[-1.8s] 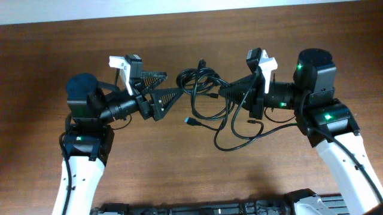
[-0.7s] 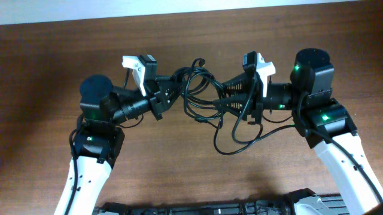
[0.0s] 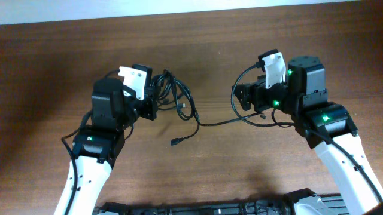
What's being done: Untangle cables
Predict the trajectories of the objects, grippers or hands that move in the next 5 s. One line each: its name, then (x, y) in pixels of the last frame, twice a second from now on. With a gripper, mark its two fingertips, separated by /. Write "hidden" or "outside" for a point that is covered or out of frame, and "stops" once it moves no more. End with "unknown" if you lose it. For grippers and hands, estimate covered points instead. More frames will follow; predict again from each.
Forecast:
tangled black cables: (183, 104) (184, 84) (185, 65) (186, 45) (173, 40) (183, 46) (191, 54) (194, 57) (196, 60) (200, 63) (201, 62)
robot's left gripper: (156, 87)/(159, 87) (141, 91)/(144, 91) (175, 59)/(177, 60) (155, 34)/(156, 36) (133, 27)/(134, 29) (151, 34)/(153, 35) (163, 44)/(164, 46) (166, 45)/(167, 46) (168, 46)/(169, 48) (177, 49)/(178, 50) (183, 52)/(183, 52)
robot's right gripper: (234, 88)/(257, 79) (253, 93)/(282, 88) (264, 99)/(296, 95) (263, 100)/(295, 95) (259, 88)/(291, 85) (242, 70)/(272, 66) (240, 52)/(271, 48) (240, 33)/(271, 28) (241, 20)/(274, 13) (245, 6)/outside (241, 20)/(276, 9)

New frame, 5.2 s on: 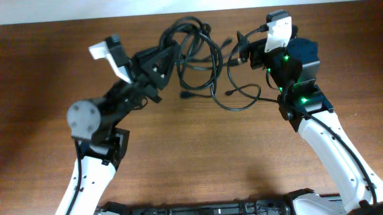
tangled black cables: (200, 60) (165, 44) (107, 25) (141, 47) (181, 85) (199, 96) (213, 100) (227, 104) (221, 100) (199, 92) (180, 102)
robot's left gripper: (179, 45)/(179, 46) (133, 32)/(133, 34) (69, 12)/(69, 13) (120, 30)/(120, 30) (174, 76)/(175, 77) (184, 74)/(185, 76) (208, 78)/(209, 79) (214, 82)/(215, 83) (185, 80)/(186, 81) (151, 77)/(153, 78) (101, 75)/(102, 76)
robot's right gripper: (239, 33)/(272, 22) (240, 79)/(268, 67) (241, 95)/(268, 83) (235, 97)/(261, 87) (215, 94)/(230, 83) (212, 96)/(222, 91) (217, 88)/(224, 86) (240, 97)/(240, 97) (252, 107)/(252, 107) (267, 103)/(267, 103) (286, 103)/(287, 103)

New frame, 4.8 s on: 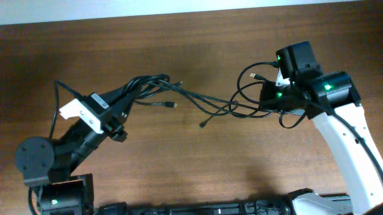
tangled black cables: (189, 97) (166, 109) (146, 118) (146, 119) (162, 118) (178, 117) (185, 117) (192, 116) (197, 114) (190, 114) (187, 113)
robot's left gripper: (135, 83)/(136, 84) (95, 76)/(95, 76) (110, 84)/(110, 84) (130, 89)/(130, 89) (161, 88)/(161, 88) (159, 81)/(159, 81) (171, 76)/(171, 76) (167, 60)/(187, 88) (163, 70)/(186, 101) (177, 80)/(194, 114) (183, 80)/(196, 113)
robot's right gripper: (268, 101)/(268, 101) (287, 100)/(292, 102) (255, 94)/(263, 95) (233, 99)/(240, 91) (200, 114)/(201, 90) (197, 117)/(193, 84) (183, 105)/(182, 96) (196, 99)/(196, 98) (206, 93)/(206, 92) (191, 92)/(191, 91) (189, 91)/(189, 91)

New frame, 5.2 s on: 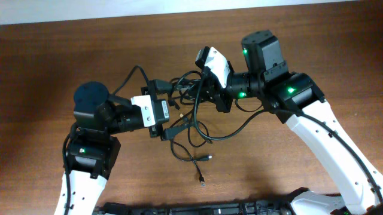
tangled black cables: (188, 113) (187, 112) (187, 113) (186, 109) (185, 106) (183, 93) (187, 90) (197, 100) (197, 94) (197, 88) (199, 88)
robot's left gripper: (190, 87)/(198, 122) (186, 79)/(198, 120) (189, 87)/(197, 117) (192, 99)/(195, 114) (193, 102)/(193, 103) (180, 70)/(180, 71) (183, 73)/(184, 74) (204, 88)/(204, 89) (196, 74)/(196, 75) (191, 67)/(191, 68) (193, 66)/(193, 67)
robot's right gripper: (190, 91)/(190, 91) (190, 89)/(191, 89) (189, 90)/(189, 90) (184, 92)/(184, 92) (186, 102)/(193, 83) (202, 95)/(212, 78) (216, 74)/(224, 51) (216, 67)/(216, 59) (215, 71)/(218, 52) (219, 54)/(232, 32) (215, 74)/(219, 49)

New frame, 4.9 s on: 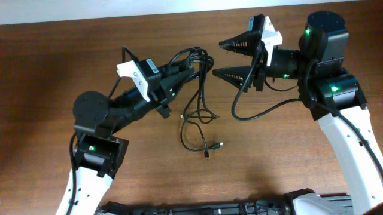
tangled black cables: (197, 87) (207, 91) (208, 85) (207, 81) (215, 91) (222, 95) (221, 89) (216, 84) (212, 84) (215, 86) (225, 93)
robot's left gripper: (191, 67)/(192, 68) (202, 71)/(203, 72) (200, 66)/(201, 66) (200, 65)/(200, 65) (211, 79)/(211, 79) (216, 81)/(216, 82) (218, 79)/(219, 80) (198, 62)/(199, 62) (192, 57)/(193, 58) (210, 71)/(210, 71) (237, 86)/(237, 86)
robot's right gripper: (215, 71)/(220, 46) (216, 66)/(217, 57) (225, 56)/(225, 56) (254, 57)/(255, 56) (237, 76)/(239, 55) (239, 78)/(238, 65) (238, 65)/(238, 64) (242, 64)/(242, 64) (239, 70)/(257, 58) (237, 65)/(255, 48) (251, 46)/(278, 41)

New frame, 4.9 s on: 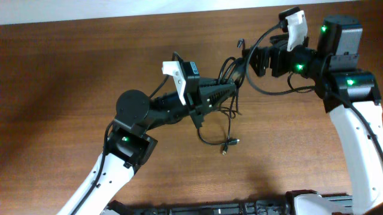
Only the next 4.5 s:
tangled black cables: (227, 94) (217, 89) (196, 82) (175, 97) (175, 128) stops
robot's left gripper: (235, 84)/(235, 85) (219, 72)/(219, 73) (176, 46)/(177, 47) (154, 37)/(172, 51) (136, 75)/(164, 76) (93, 111)/(126, 105) (87, 115)/(120, 107) stops
robot's right gripper: (245, 51)/(271, 40) (254, 61)/(282, 62) (244, 82)/(267, 75) (246, 82)/(269, 72) (244, 84)/(267, 75) (200, 116)/(215, 101) (175, 145)/(182, 129) (171, 147)/(177, 134) (160, 148)/(162, 142) (159, 136)/(159, 136)

